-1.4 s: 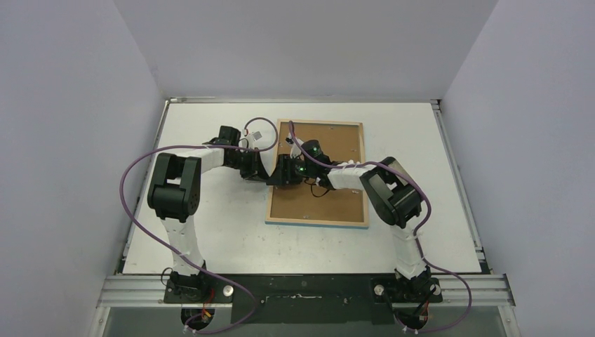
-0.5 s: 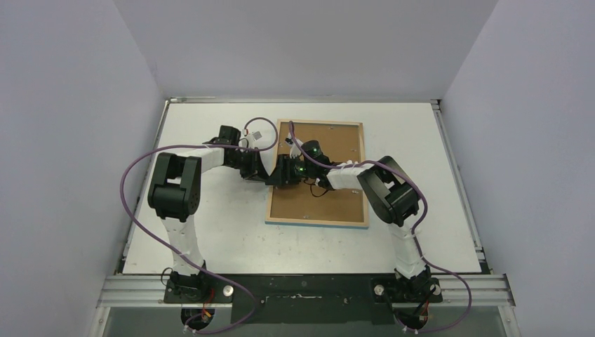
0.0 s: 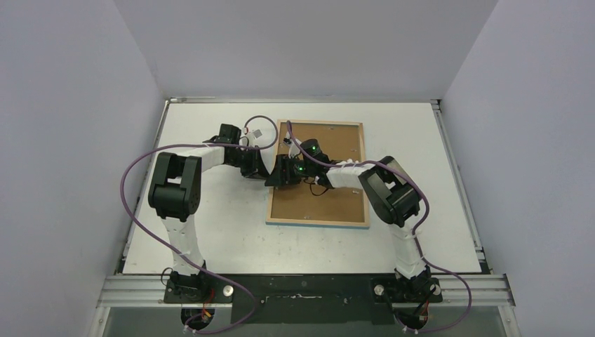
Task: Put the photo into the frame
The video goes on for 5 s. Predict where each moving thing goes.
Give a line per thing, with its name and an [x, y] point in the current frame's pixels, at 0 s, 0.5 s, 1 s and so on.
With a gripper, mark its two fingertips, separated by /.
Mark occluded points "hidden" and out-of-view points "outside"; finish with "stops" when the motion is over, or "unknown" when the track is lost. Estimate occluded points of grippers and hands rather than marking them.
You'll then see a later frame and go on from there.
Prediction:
robot's left gripper: [270, 178]/[271, 178] [271, 177]/[271, 177] [271, 178]/[271, 177] [270, 177]/[271, 177] [270, 177]/[271, 177] [266, 174]/[267, 174] [268, 152]/[271, 150] [274, 156]/[275, 155] [275, 156]/[276, 155] [282, 172]/[283, 171] [271, 159]/[277, 156]
robot's right gripper: [266, 185]/[274, 183] [268, 183]/[277, 182] [266, 186]/[275, 184] [265, 187]/[273, 184] [265, 188]/[273, 185] [268, 173]/[279, 170] [280, 136]/[292, 136] [277, 138]/[288, 139] [272, 140]/[282, 139] [277, 153]/[287, 149] [282, 152]/[292, 149]

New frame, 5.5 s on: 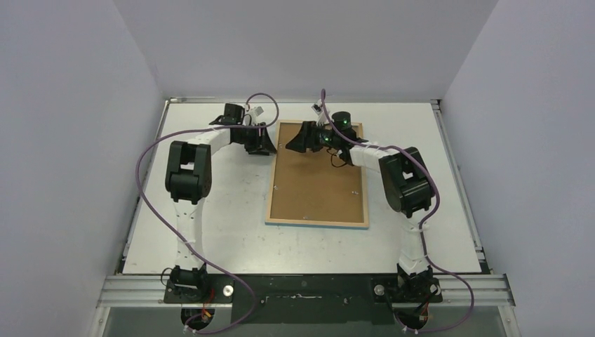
wooden picture frame with brown backing: [319, 173] [319, 173] [324, 182] [329, 195] stops
robot's left gripper: [269, 153]/[276, 151] [274, 154]/[277, 154] [278, 164]/[281, 164] [281, 178]/[282, 178] [281, 176]/[283, 176] [281, 175]/[283, 175] [281, 175]/[283, 175] [281, 175]/[283, 174] [281, 174]/[283, 174] [275, 161]/[277, 161] [257, 155]/[261, 153]
robot's right gripper: [287, 146]/[297, 144] [292, 148]/[303, 147] [295, 147]/[305, 146] [286, 160]/[295, 155] [282, 164]/[291, 158] [281, 165]/[290, 159] [280, 165]/[288, 159] [280, 166]/[288, 160] [279, 166]/[288, 161] [278, 147]/[289, 144] [275, 141]/[290, 138]

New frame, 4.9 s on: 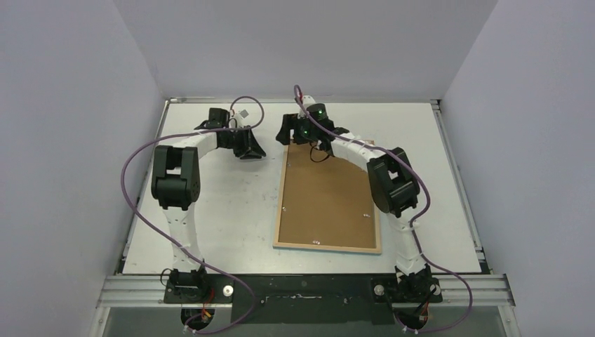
wooden picture frame with brown backing: [329, 195] [329, 195] [329, 195] [326, 194] [317, 198] stops
robot's left gripper: [262, 156]/[265, 154] [231, 144]/[234, 142] [227, 151]/[231, 148] [227, 152]/[231, 149] [227, 152]/[231, 150] [237, 153]/[241, 150] [260, 156]/[264, 154] [272, 151]/[275, 150] [278, 150]/[280, 149] stops
robot's right gripper: [277, 138]/[292, 136] [271, 150]/[287, 146] [276, 153]/[292, 148] [278, 154]/[287, 150] [252, 180]/[256, 174] [263, 200]/[275, 182] [299, 165]/[321, 161] [286, 159]/[304, 162] [282, 145]/[297, 152] stops

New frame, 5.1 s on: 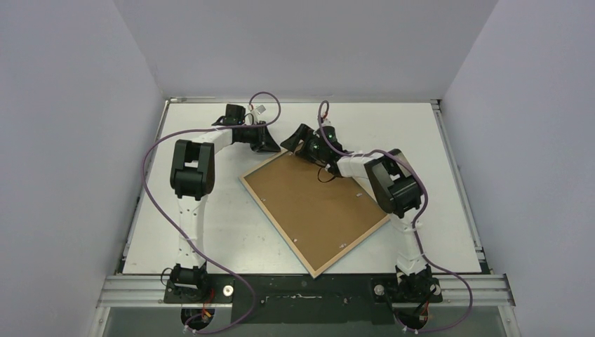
robot's right gripper: [281, 145]/[296, 152] [282, 146]/[297, 153] [280, 143]/[293, 151] [277, 141]/[289, 149] [275, 143]/[288, 149] [277, 145]/[291, 150] [273, 147]/[288, 151] [273, 147]/[285, 151] [273, 150]/[284, 151] [271, 149]/[283, 151] [292, 135]/[311, 135]

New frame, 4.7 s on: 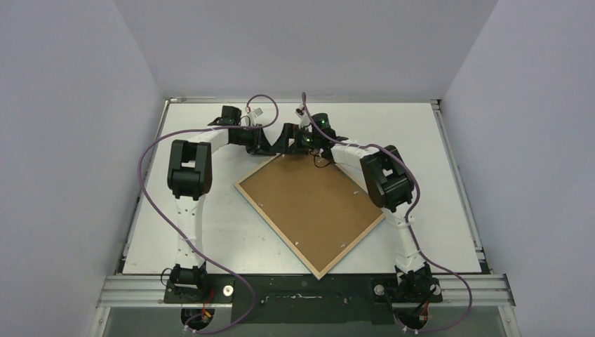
wooden picture frame with brown backing: [311, 202] [311, 202] [311, 202] [312, 203] [312, 205] [306, 205] [303, 205] [303, 205] [297, 196] [293, 177] [298, 177]
robot's left gripper: [274, 154]/[276, 153] [272, 149]/[277, 147] [286, 146]/[290, 145] [285, 151]/[288, 150] [284, 151]/[287, 151] [270, 154]/[272, 153] [249, 154]/[250, 153] [251, 156]/[253, 155] [253, 157]/[255, 156] [238, 157]/[239, 156] [238, 176]/[240, 176]
robot's right gripper: [271, 150]/[286, 150] [320, 136]/[341, 139] [315, 160]/[336, 162] [300, 158]/[318, 158] [297, 161]/[316, 161] [333, 162]/[358, 167] [348, 201]/[373, 209] [351, 213]/[376, 223] [341, 206]/[365, 215] [333, 161]/[356, 167] [321, 124]/[340, 130]

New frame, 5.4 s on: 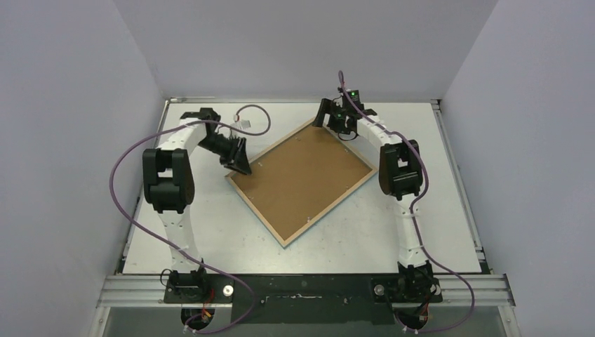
robot's left gripper: [247, 173]/[251, 173] [244, 159]/[247, 159] [235, 170]/[237, 170] [233, 175]/[235, 175] stops
robot's right gripper: [312, 125]/[332, 130] [313, 121]/[334, 124] [257, 155]/[276, 150] [249, 171]/[267, 166] [242, 174]/[259, 169] [239, 175]/[255, 171] [238, 178]/[254, 174] [235, 179]/[251, 176] [235, 177]/[250, 173] [245, 170]/[260, 168] [240, 175]/[254, 172]

